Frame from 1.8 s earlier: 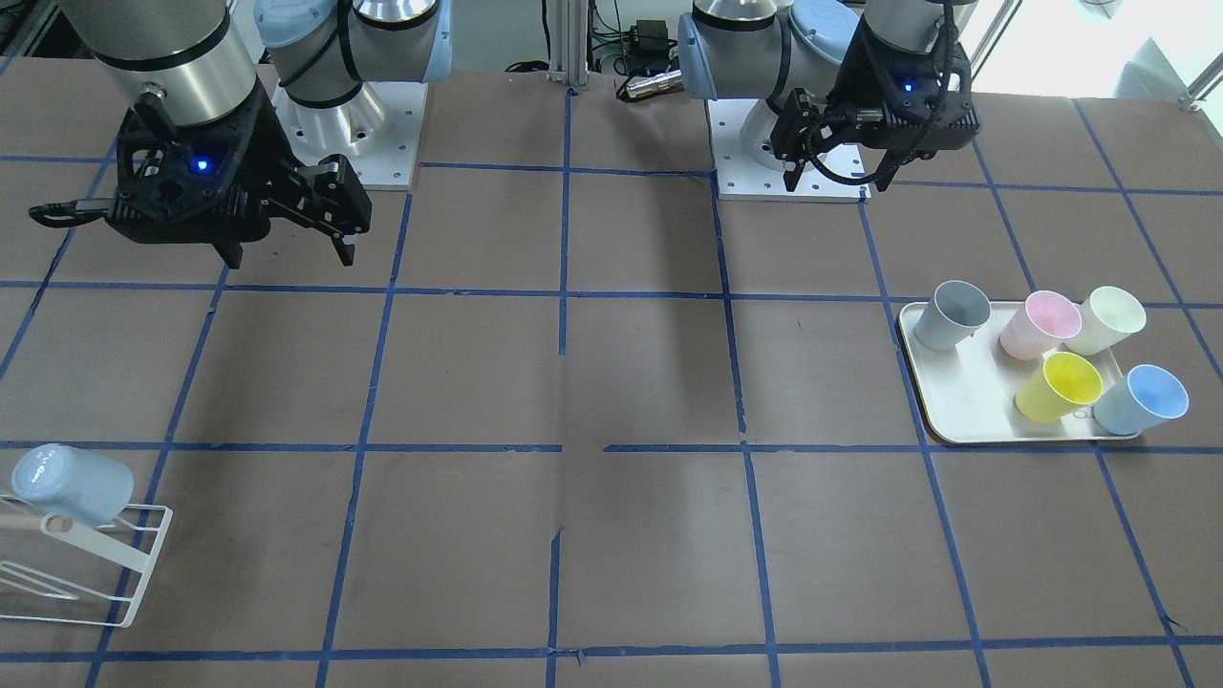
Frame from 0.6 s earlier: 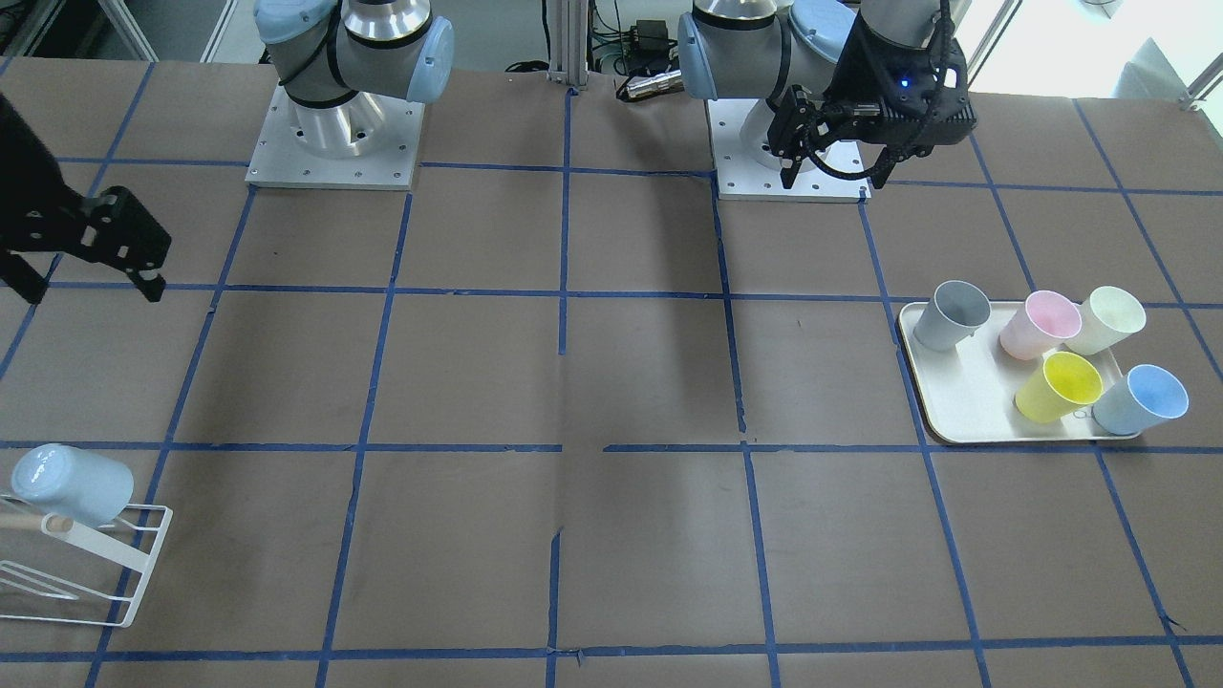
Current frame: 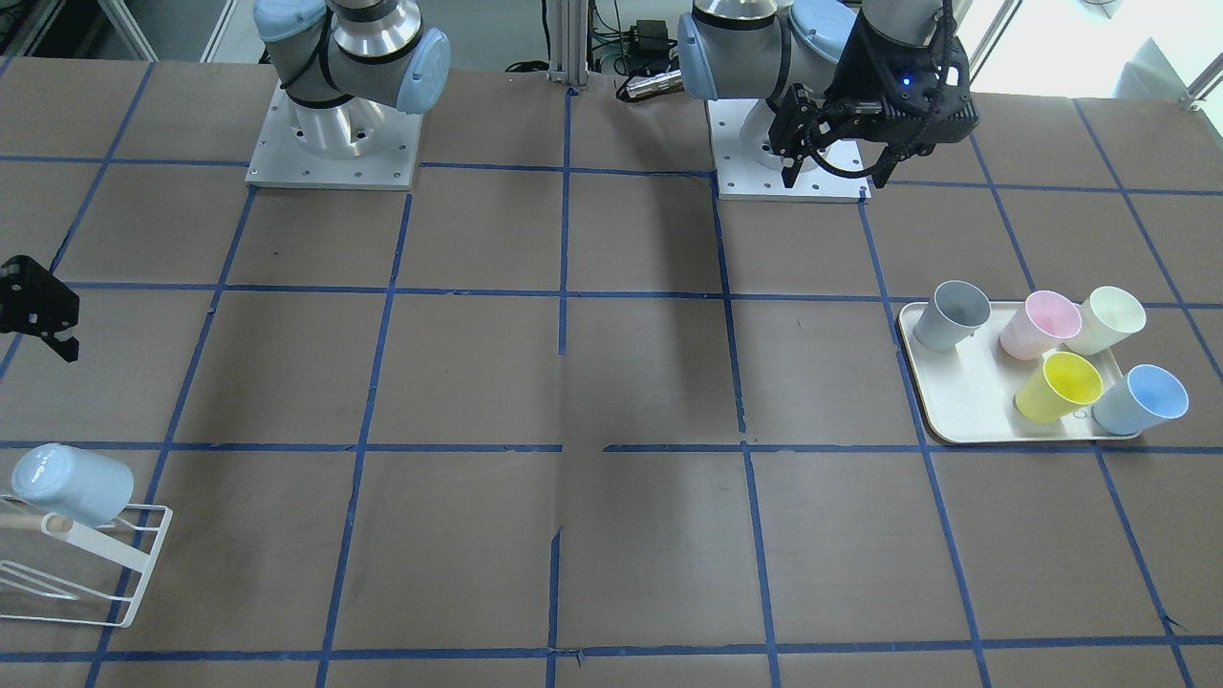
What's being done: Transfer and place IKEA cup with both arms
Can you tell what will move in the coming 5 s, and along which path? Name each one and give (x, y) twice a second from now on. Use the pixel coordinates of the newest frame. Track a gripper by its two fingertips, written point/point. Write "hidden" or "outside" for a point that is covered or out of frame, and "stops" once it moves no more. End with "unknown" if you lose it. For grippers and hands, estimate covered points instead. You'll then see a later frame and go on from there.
light blue cup: (73, 484) (73, 484) (73, 484) (72, 484) (71, 488) (69, 491) (47, 472) (80, 399) (150, 328) (249, 267) (348, 205)
robot's left gripper: (872, 184)/(790, 184) (872, 182)/(790, 182) (874, 182)/(792, 182) (874, 182)/(791, 182) (874, 182)/(791, 182) (873, 182)/(791, 182) (875, 183)/(793, 183) (875, 182)/(793, 182) (870, 183)/(788, 183) (802, 207)/(729, 183) (754, 207)/(699, 175)
robot's right gripper: (73, 352)/outside (81, 408)/outside (93, 443)/outside (102, 458)/(8, 487) (109, 466)/(17, 495) (99, 475)/(33, 496) (79, 458)/(9, 479) (77, 367)/(3, 390) (191, 312)/(140, 342) (284, 260)/(259, 287) (346, 196)/(341, 216)

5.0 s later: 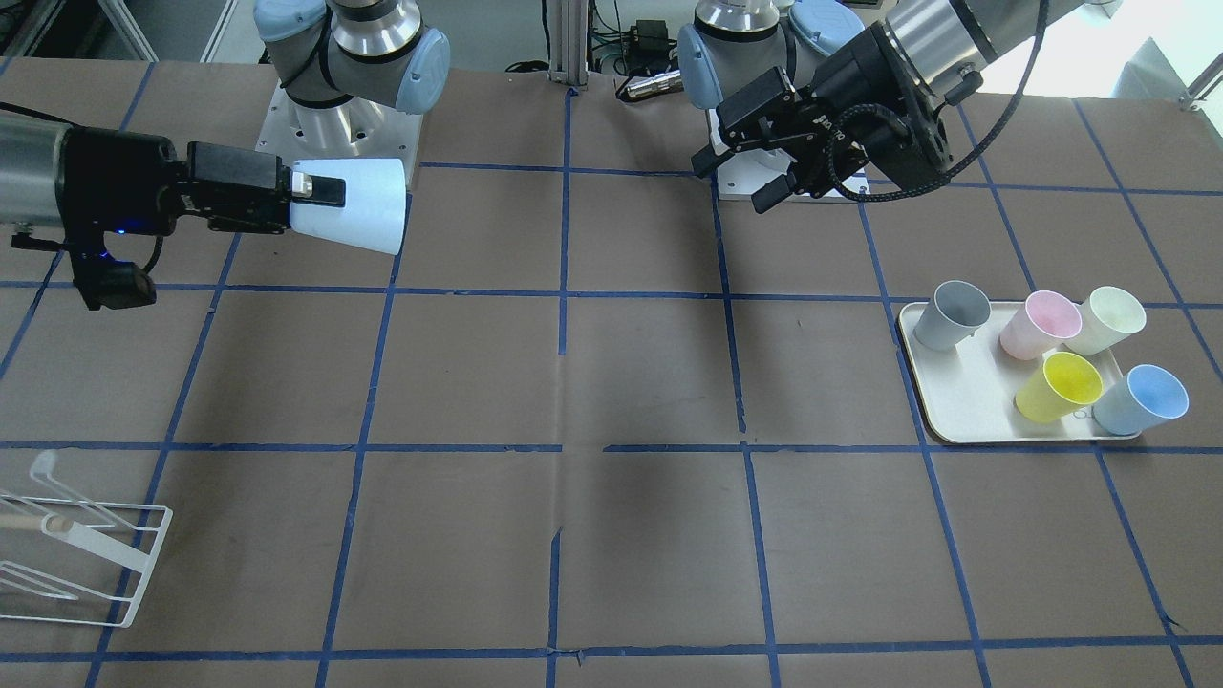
light blue cup: (350, 204) (419, 174) (487, 144) (524, 119) (551, 100) (562, 91) (572, 84) (573, 84) (575, 84) (653, 148) (773, 246)
robot's left gripper: (753, 207)/(698, 174) (671, 176)/(648, 121) (615, 137)/(613, 66) (577, 95)/(588, 19) (573, 81)/(591, 3) (565, 67)/(575, 16) (562, 59)/(569, 25) (563, 53)/(568, 28) (572, 43)/(572, 41) (635, 135)/(634, 134) (742, 247)/(740, 246)
robot's right gripper: (348, 195)/(342, 215) (440, 156)/(435, 176) (498, 124)/(492, 151) (528, 101)/(520, 133) (552, 85)/(542, 119) (564, 79)/(551, 113) (557, 70)/(541, 117) (553, 71)/(537, 119) (496, 101)/(490, 146) (430, 126)/(407, 174) (372, 190)/(312, 220)

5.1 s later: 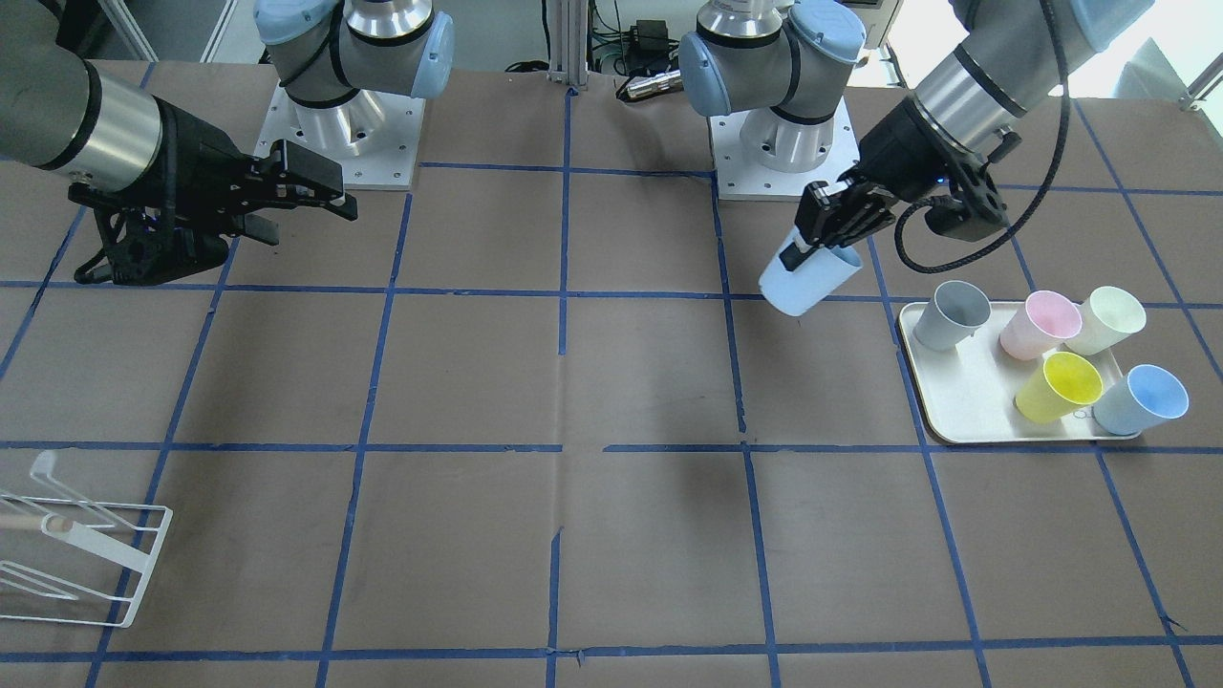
light blue cup: (808, 275) (933, 318) (1013, 353) (1001, 373) (992, 386) (987, 385) stops
robot's left gripper: (786, 265)/(784, 265) (945, 295)/(942, 295) (997, 345)/(995, 345) (982, 370)/(980, 369) (977, 378)/(975, 377) (971, 378)/(969, 378) (976, 377)/(950, 372) (1042, 345)/(973, 339) (999, 273)/(913, 273) (887, 216)/(799, 210) (865, 198)/(779, 191)
robot's right gripper: (356, 210)/(286, 233) (351, 261)/(260, 266) (344, 291)/(247, 286) stops

